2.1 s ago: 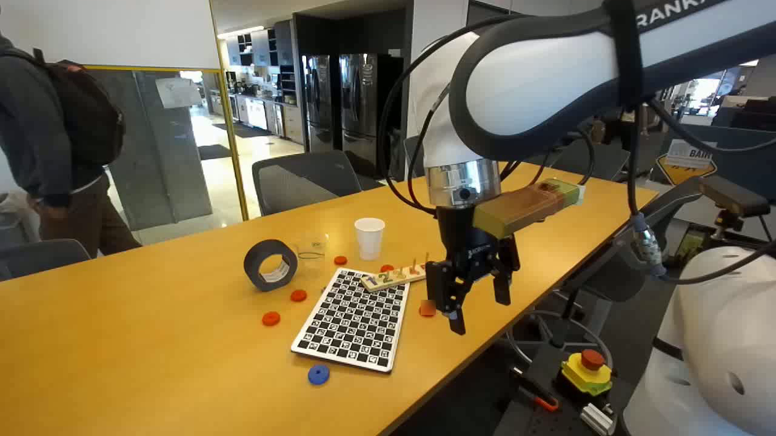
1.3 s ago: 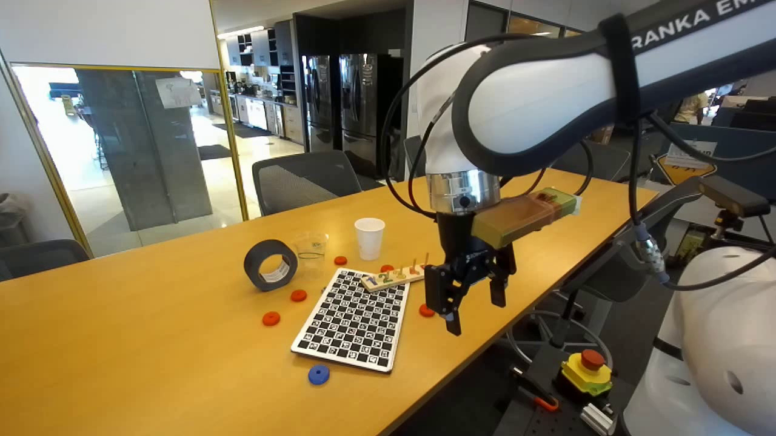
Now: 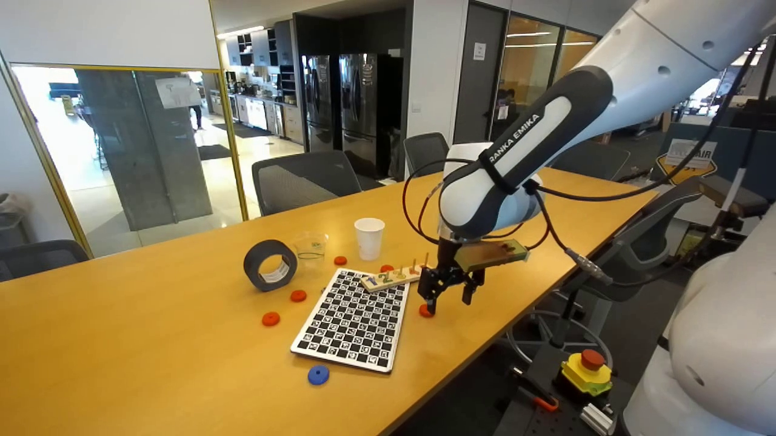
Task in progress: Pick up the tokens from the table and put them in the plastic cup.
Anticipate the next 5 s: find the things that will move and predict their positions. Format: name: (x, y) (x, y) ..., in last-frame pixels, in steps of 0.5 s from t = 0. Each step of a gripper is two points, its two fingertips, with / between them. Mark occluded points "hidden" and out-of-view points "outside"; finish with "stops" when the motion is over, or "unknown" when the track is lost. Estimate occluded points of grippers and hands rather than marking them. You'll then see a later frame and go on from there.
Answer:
orange round token: (427, 310) (427, 310) (427, 310) (427, 310) (427, 310) (427, 310) (431, 312) (418, 297) (390, 269) (353, 237) (332, 233)
gripper: (464, 302)/(432, 312) (456, 307)/(424, 316) (447, 306)/(416, 314) (445, 306)/(414, 313) (445, 305)/(414, 313) (445, 305)/(413, 312) (439, 310)/(423, 314) (434, 306)/(420, 309) (396, 266)/(382, 268) (360, 238)/(346, 239) (338, 234)/(324, 236)

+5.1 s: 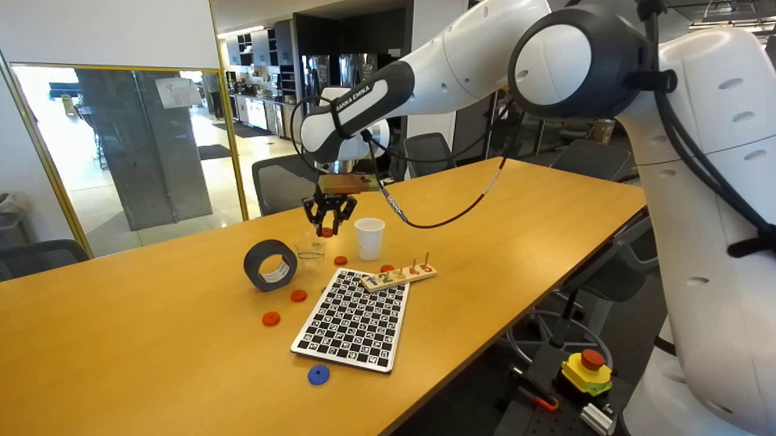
orange round token: (326, 233) (319, 249) (311, 265) stops
gripper: (335, 233)/(321, 235) (327, 232)/(313, 234) (328, 231)/(306, 235) (336, 221)/(305, 224) (339, 218)/(306, 214) (341, 224)/(311, 215) (338, 226)/(316, 214) (343, 237)/(327, 225) (345, 251)/(329, 240) (347, 257)/(330, 246) (349, 261)/(332, 251)

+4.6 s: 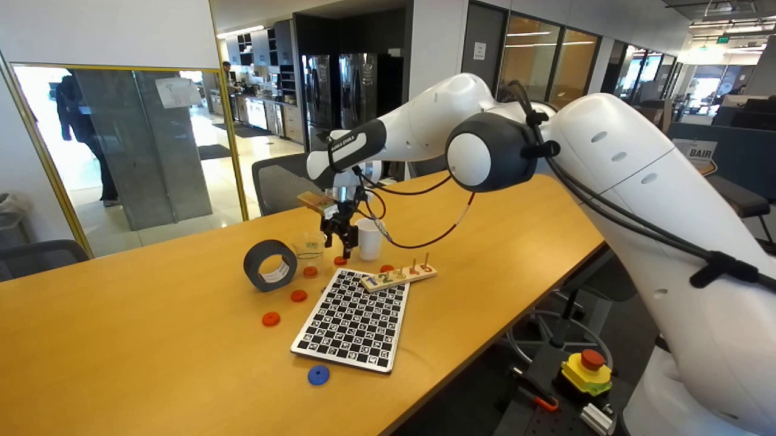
orange round token: (341, 260) (341, 260) (340, 260) (338, 259) (337, 257) (334, 224) (313, 216) (307, 236) (312, 239) (311, 238) (310, 253)
gripper: (347, 258)/(330, 248) (349, 262)/(332, 251) (349, 262)/(332, 251) (345, 263)/(334, 256) (343, 261)/(335, 256) (341, 227)/(332, 222) (320, 220)/(308, 214) (317, 240)/(302, 236) stops

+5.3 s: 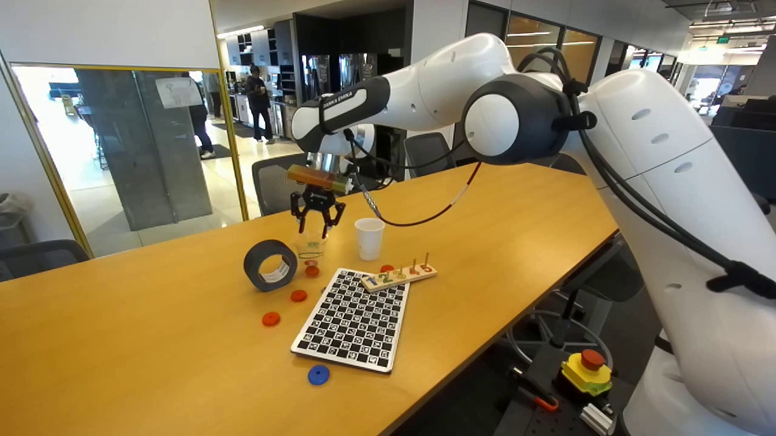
gripper: (325, 237)/(304, 232) (330, 221)/(296, 217) (336, 239)/(300, 244) (342, 262)/(314, 278) (327, 271)/(300, 288) (325, 281)/(296, 296) (323, 285)/(292, 297) (320, 285)/(289, 297) (316, 286)/(285, 297) (316, 289)/(290, 298) (316, 291)/(302, 296)

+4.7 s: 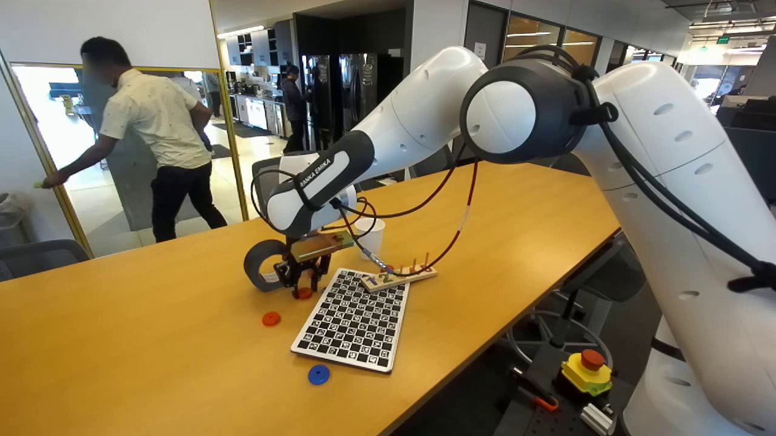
orange round token: (304, 293) (306, 273) (307, 253) (311, 239) (316, 236) (315, 234) (309, 262) (308, 266) (308, 266) hidden hidden
gripper: (314, 289)/(296, 296) (317, 293)/(303, 299) (314, 262)/(300, 268) (317, 233)/(302, 237) (326, 235)/(312, 239) (322, 232)/(309, 236) (328, 232)/(304, 238) (319, 227)/(288, 235) (305, 265)/(274, 280) (307, 292)/(277, 310) (297, 305)/(265, 324)

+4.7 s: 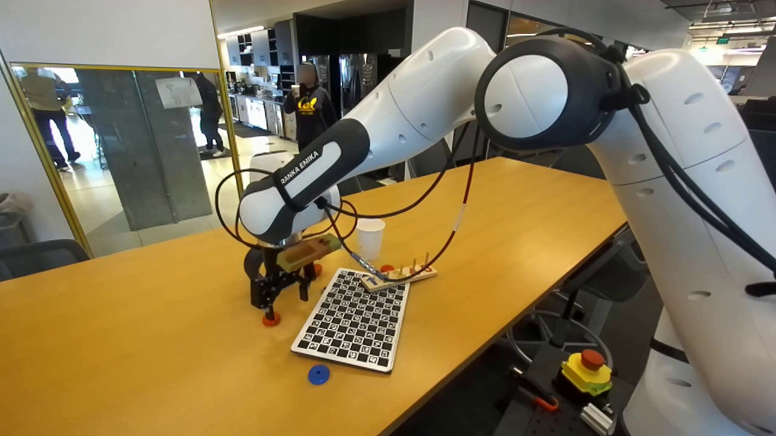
orange round token: (270, 319) (270, 319) (270, 319) (270, 319) (271, 318) (273, 304) (279, 272) (293, 238) (302, 245) (309, 262) (311, 265)
gripper: (303, 299)/(273, 318) (293, 306)/(261, 326) (291, 305)/(258, 325) (291, 310)/(257, 330) (283, 313)/(262, 326) (281, 310)/(267, 319) (284, 259)/(268, 265) (299, 232)/(284, 236) (319, 230)/(305, 234) (323, 233)/(304, 238) (327, 226)/(295, 235)

